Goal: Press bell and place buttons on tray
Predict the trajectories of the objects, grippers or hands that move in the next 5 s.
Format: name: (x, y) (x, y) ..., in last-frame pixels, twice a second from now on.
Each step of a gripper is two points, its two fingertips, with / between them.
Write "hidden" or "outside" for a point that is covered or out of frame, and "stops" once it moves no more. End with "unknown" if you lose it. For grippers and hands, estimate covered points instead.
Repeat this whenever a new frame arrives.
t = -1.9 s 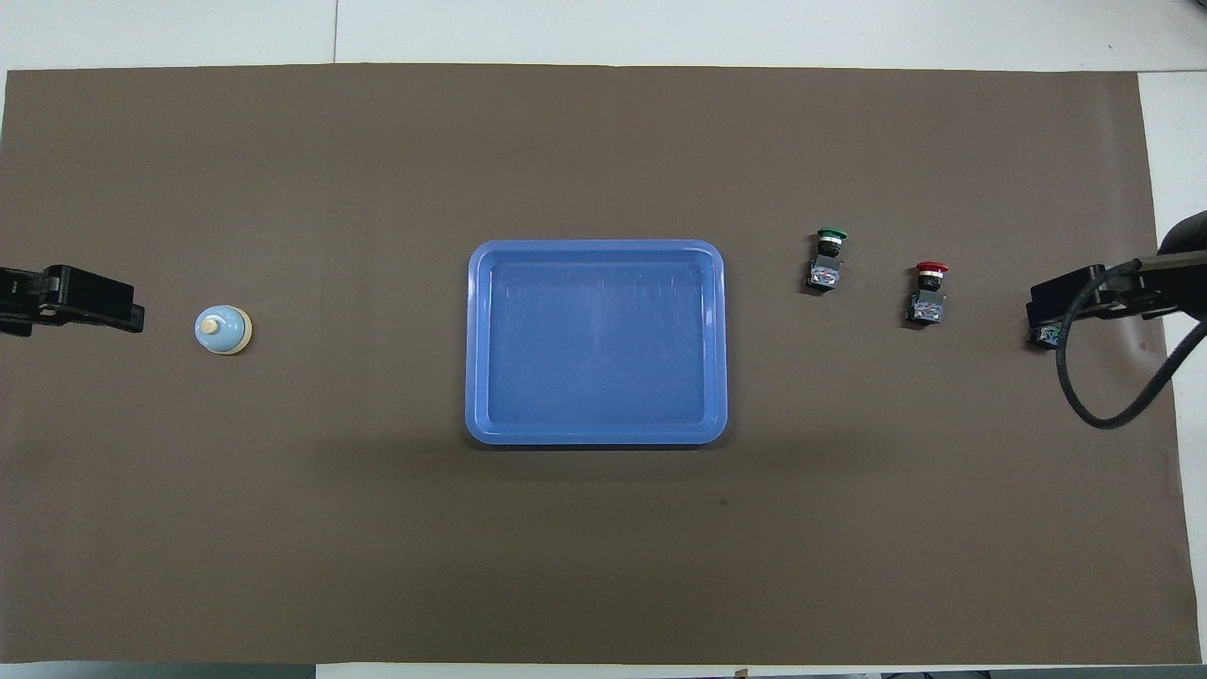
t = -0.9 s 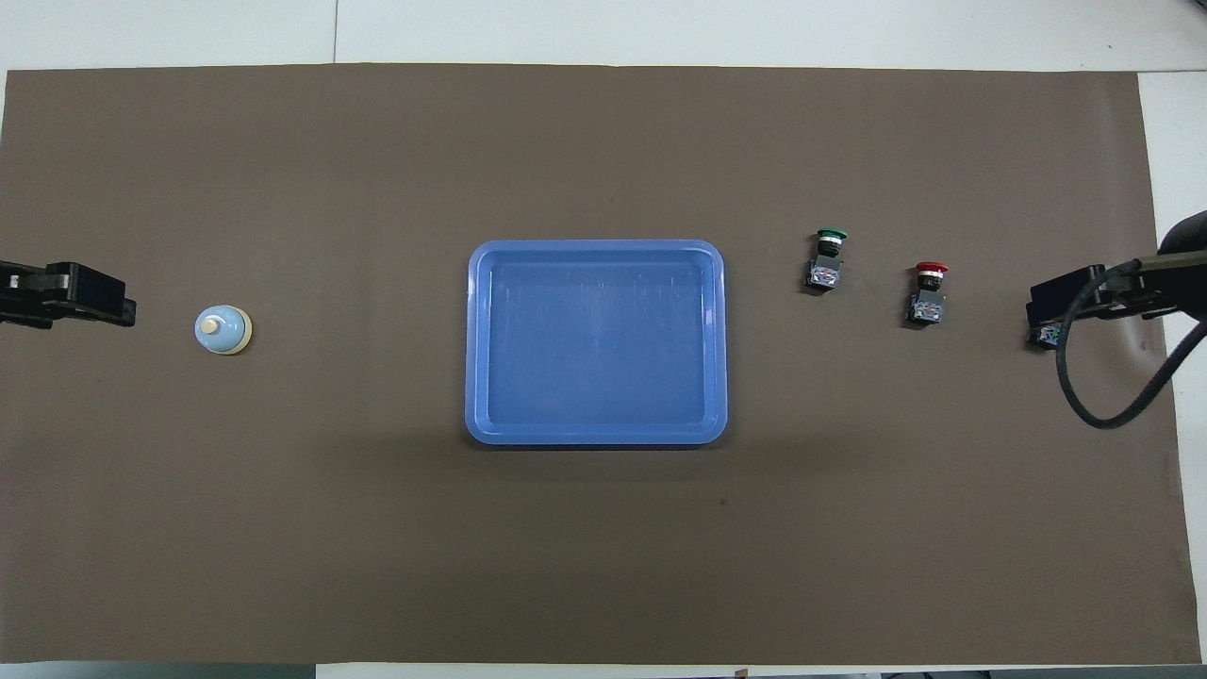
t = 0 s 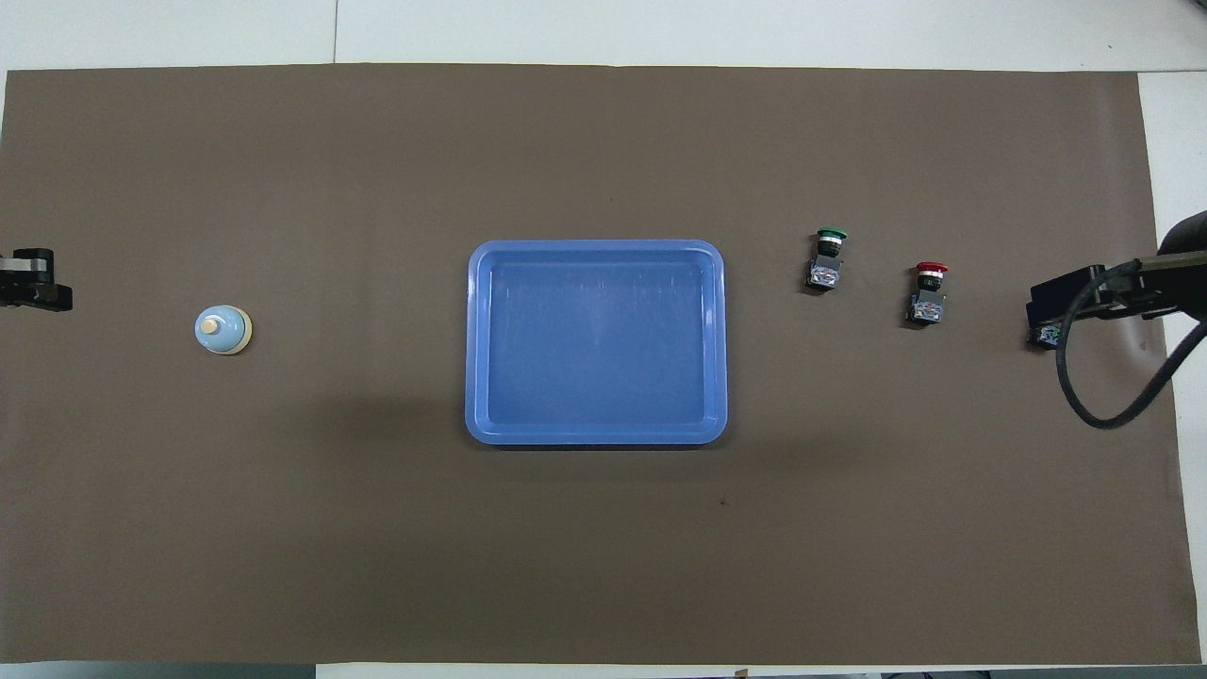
robot's left gripper: (95, 290)/(94, 290) (145, 296)/(144, 297) (177, 316)/(176, 316) (193, 321)/(192, 321) (196, 323)/(196, 323) (118, 314)/(117, 314) (82, 332)/(43, 336) (96, 319)/outside (97, 317)/outside (94, 319)/outside (116, 318)/(12, 327)
robot's right gripper: (1144, 305)/(1038, 314) (1144, 305)/(1038, 314) (1144, 305)/(1038, 314) (1144, 305)/(1038, 314) (1144, 305)/(1038, 314) (1144, 312)/(1037, 321) (1141, 317)/(1034, 326) (1023, 293)/(930, 293) (886, 272)/(812, 264) (856, 269)/(791, 256) (847, 262)/(787, 251)

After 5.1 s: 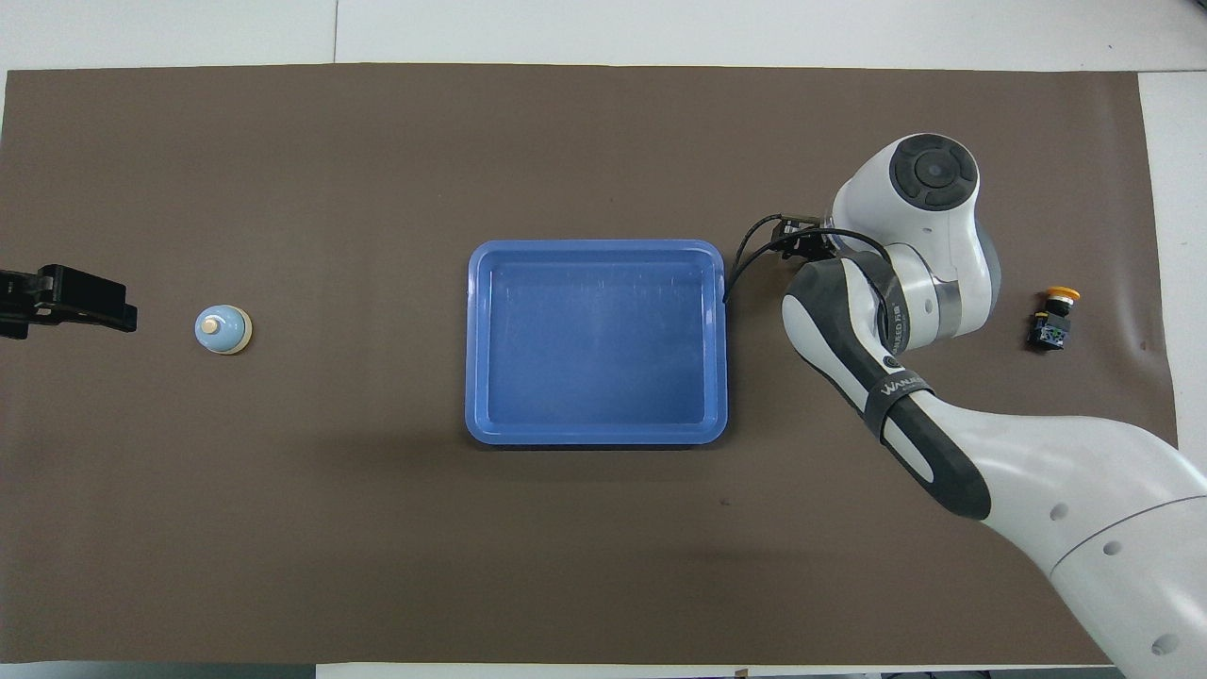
red-capped push button: hidden hidden (928, 294) (928, 294) (928, 294) (928, 294) hidden (928, 294) (927, 293) (909, 283) (886, 270)
robot's right gripper: (845, 262)/(789, 251) (828, 265)/(801, 259) (778, 269)/(748, 263) (684, 316)/(655, 311) (672, 345)/(644, 339) (719, 339)/(653, 319) (912, 278)/(837, 260) (967, 288)/(899, 274) (945, 307)/(894, 296) (927, 304)/(899, 298) (837, 289)/(803, 284)

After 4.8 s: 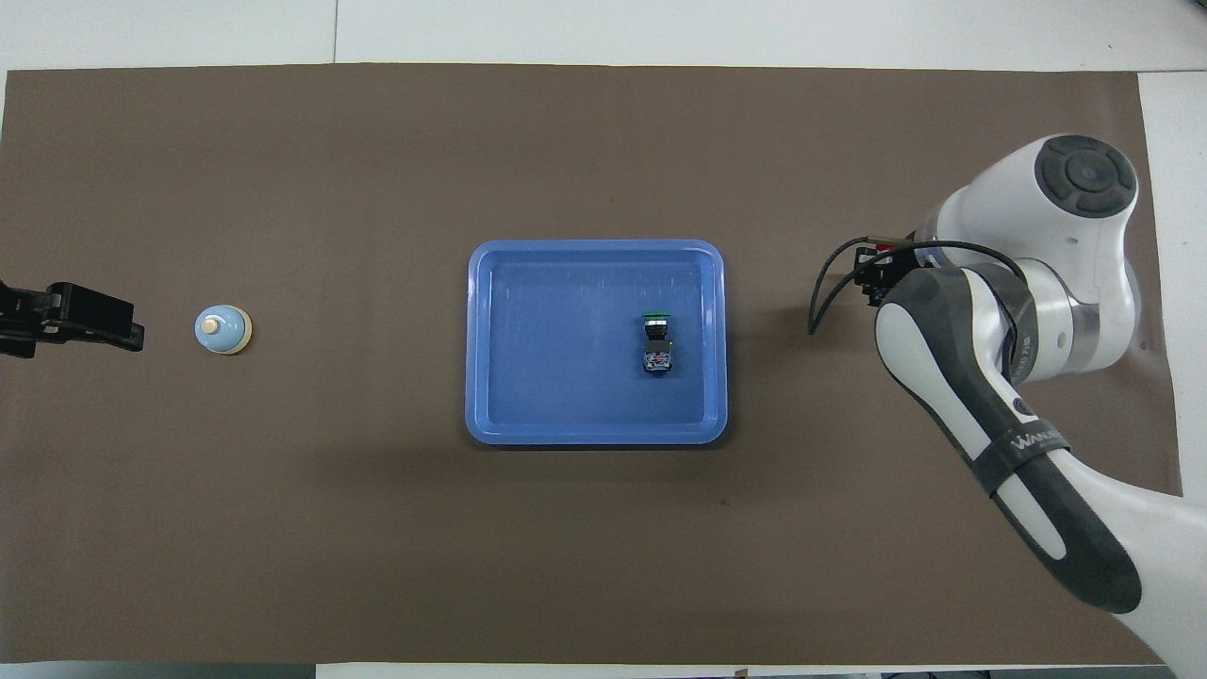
red-capped push button: (886, 270) hidden hidden hidden (592, 366) stops
robot's right gripper: (900, 290)/(870, 285) (729, 319)/(696, 315) (613, 359)/(583, 357) (606, 377)/(577, 374) (650, 365)/(582, 354) (927, 282)/(845, 264) (1110, 288)/(1028, 274) (1103, 317)/(1031, 305) (1093, 327)/(1026, 316) (1066, 324)/(1037, 319) (1035, 292)/(1003, 289)

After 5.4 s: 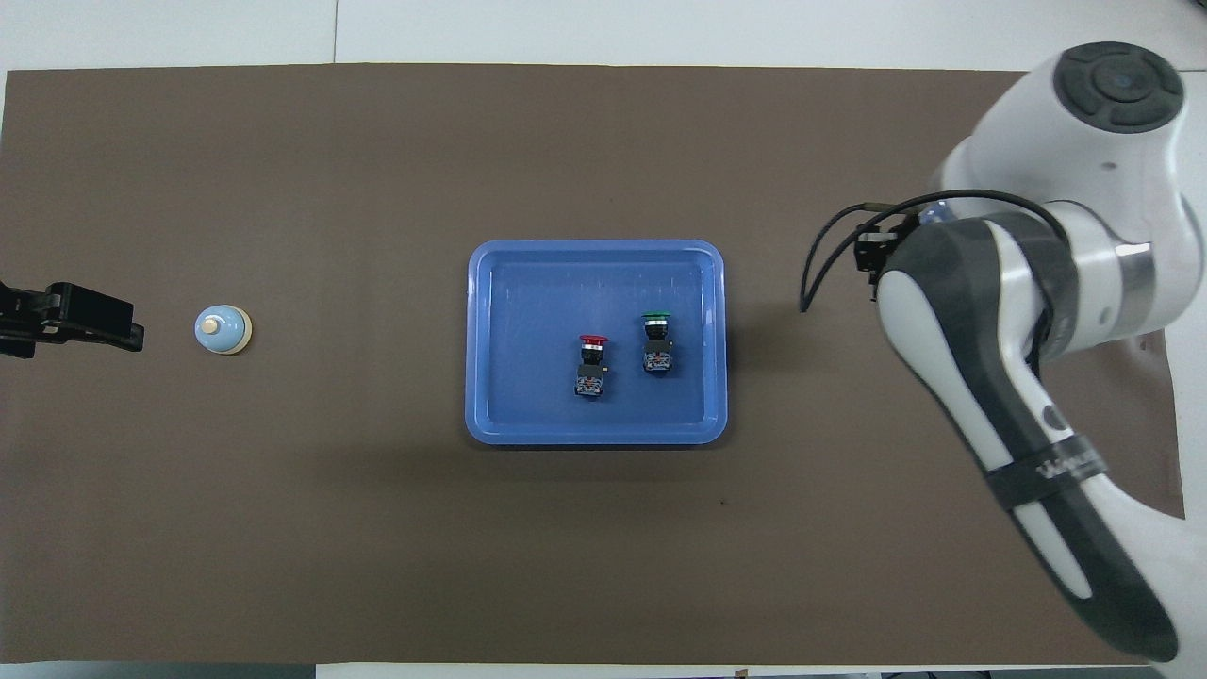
robot's left gripper: (126, 337)/(23, 346) (126, 337)/(23, 346) (126, 337)/(23, 346) (126, 337)/(23, 346) (126, 337)/(23, 346) (126, 337)/(23, 346) (116, 351)/(11, 360) (110, 330)/(12, 339) (71, 325)/(46, 330) (155, 307)/(154, 307) (185, 322)/(184, 322)
robot's right gripper: (898, 280)/(862, 276) (680, 343)/(646, 338) (568, 360)/(538, 355) (543, 377)/(515, 374) (541, 380)/(506, 378) (601, 339)/(530, 326) (824, 252)/(741, 230) (1052, 251)/(957, 250) (1172, 333)/(1058, 334) stops

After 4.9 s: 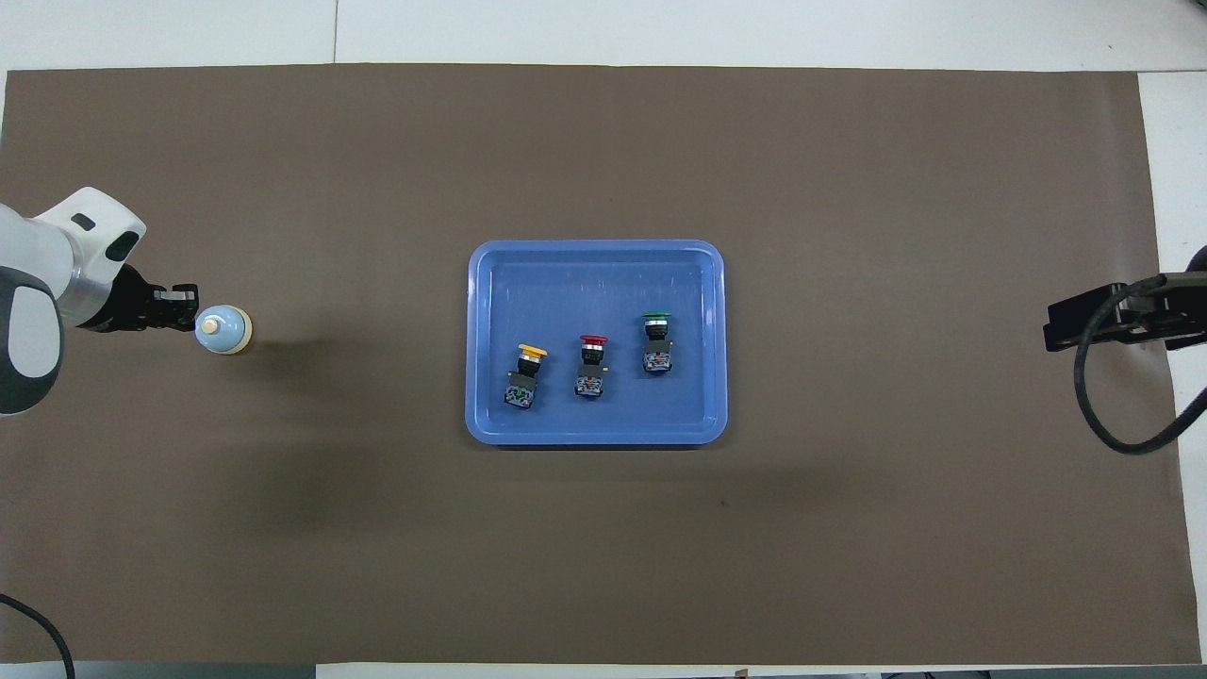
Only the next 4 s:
robot's left gripper: (182, 319)/(181, 319) (196, 328)/(195, 328) (205, 326)/(205, 326) (198, 323)/(197, 323) (110, 295)/(86, 300) (55, 343)/outside (73, 346)/outside (78, 337)/outside (87, 325)/outside

